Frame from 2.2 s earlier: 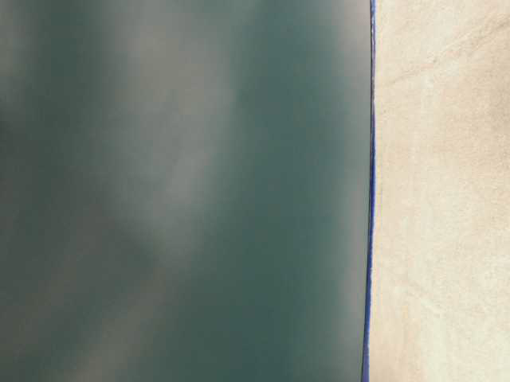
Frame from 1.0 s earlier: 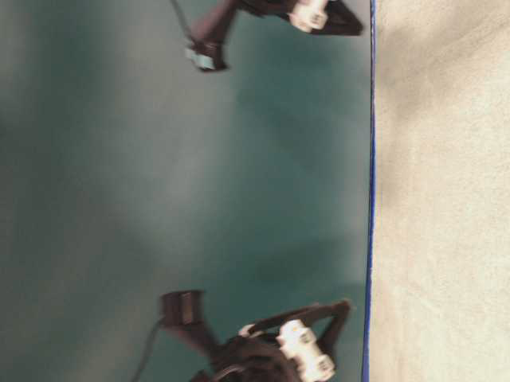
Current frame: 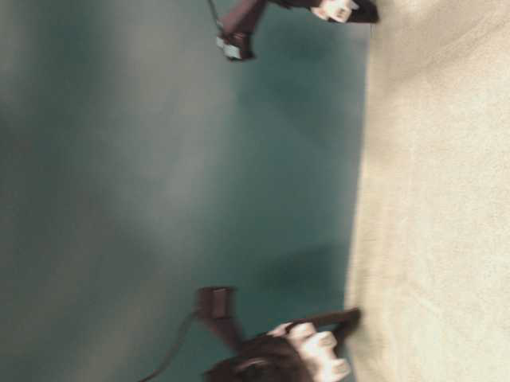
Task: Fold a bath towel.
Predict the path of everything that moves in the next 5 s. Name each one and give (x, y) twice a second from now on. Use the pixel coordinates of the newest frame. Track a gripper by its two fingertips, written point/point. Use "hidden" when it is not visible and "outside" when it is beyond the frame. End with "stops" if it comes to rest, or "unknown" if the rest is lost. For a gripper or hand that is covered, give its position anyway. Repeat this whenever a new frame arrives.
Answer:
cream bath towel: (437, 195) (422, 193) (483, 191) (490, 141) (497, 92) (504, 42) (504, 41) (504, 41) (504, 41) (506, 41) (436, 104)
left gripper: (359, 312)/(357, 309) (351, 380)/(347, 379) outside outside outside outside outside outside outside outside outside

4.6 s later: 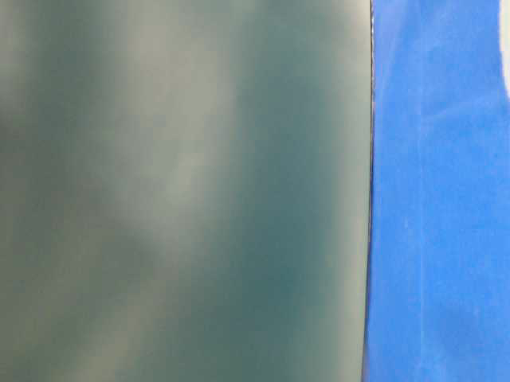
cream bath towel: (506, 41) (415, 123) (326, 189) (258, 192) (283, 193) (366, 180) (421, 171) (446, 171) (450, 171) stops
right gripper: outside outside outside outside outside (266, 80)/(268, 76) (278, 91)/(280, 86) (298, 108)/(299, 103) (350, 67)/(350, 63) (407, 14)/(407, 10) (411, 14)/(411, 10)

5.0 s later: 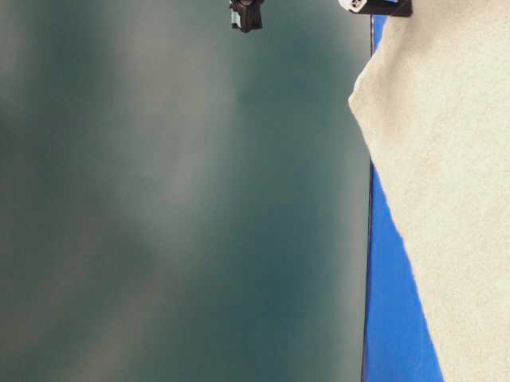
cream bath towel: (450, 171) (450, 171) (453, 184) (455, 198) (456, 210) (455, 218) stops
right gripper: (411, 14)/(411, 10) (410, 13)/(410, 9) (429, 80)/(430, 75) (448, 148)/(450, 142) (473, 202)/(474, 195) (497, 255)/(497, 245) (451, 303)/(452, 290) (298, 189)/(305, 171) (260, 111)/(268, 89) (248, 85)/(257, 66) (231, 65)/(242, 50)

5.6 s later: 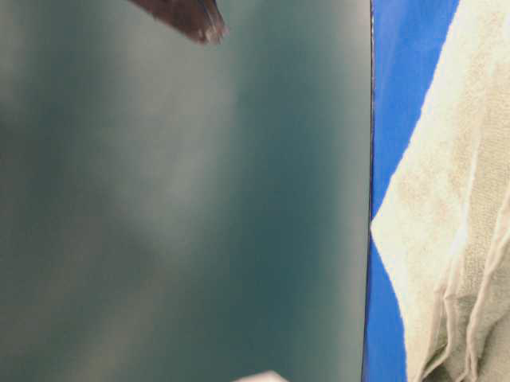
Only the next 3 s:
cream bath towel: (454, 215) (407, 211) (442, 203) (441, 205) stops
left gripper: outside (322, 203)/(301, 190) (399, 154)/(382, 143) (358, 147)/(324, 117) (299, 150)/(254, 117) (182, 206)/(152, 188) (84, 275)/(76, 262)

